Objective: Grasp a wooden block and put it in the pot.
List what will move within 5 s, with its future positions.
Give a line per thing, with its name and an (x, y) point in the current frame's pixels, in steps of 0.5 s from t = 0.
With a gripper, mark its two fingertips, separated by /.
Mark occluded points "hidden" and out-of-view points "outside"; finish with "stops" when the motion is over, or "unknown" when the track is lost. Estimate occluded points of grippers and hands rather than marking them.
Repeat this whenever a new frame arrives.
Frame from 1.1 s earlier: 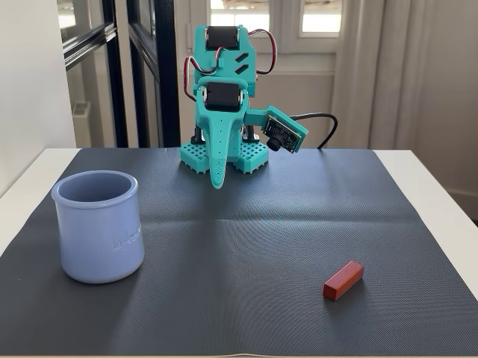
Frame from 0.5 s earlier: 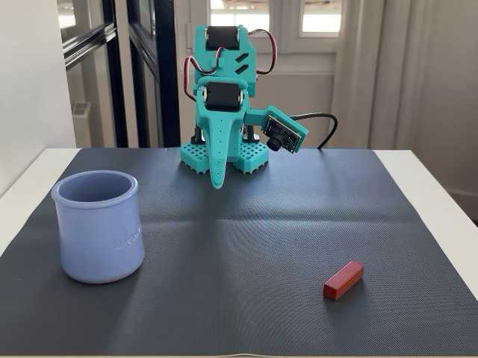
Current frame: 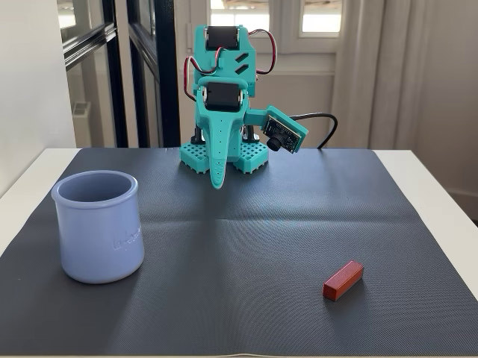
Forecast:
red wooden block: (344, 280) (344, 280) (344, 280) (344, 280) (344, 280) (344, 280) (344, 280) (344, 280) (356, 285) (361, 284) (283, 196)
gripper: (217, 185)/(217, 185) (225, 178)/(225, 178) (264, 143)/(264, 143) (319, 152)/(318, 152) (339, 173)/(338, 173) (342, 234)/(326, 235) (361, 265)/(332, 265) (372, 282)/(341, 280) (374, 292)/(359, 291) (374, 288)/(364, 287) (288, 197)/(277, 198)

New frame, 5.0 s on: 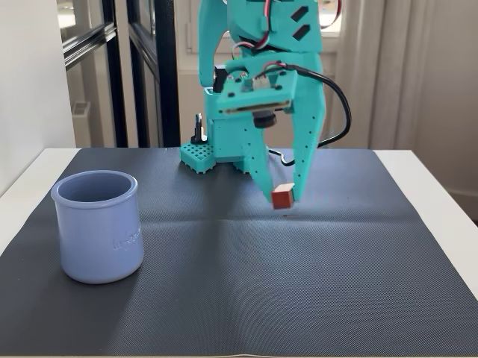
red wooden block: (283, 196) (161, 160) (107, 152) (99, 161) (91, 162) hidden hidden hidden hidden hidden hidden
gripper: (288, 197)/(277, 198) (152, 155)/(141, 154) (114, 158)/(103, 156) (112, 170)/(102, 169) (95, 168)/(85, 166) (96, 168)/(85, 166) (141, 115)/(140, 115) (197, 129)/(197, 129) (217, 172)/(217, 172) (219, 185)/(219, 185) (219, 185)/(219, 185)

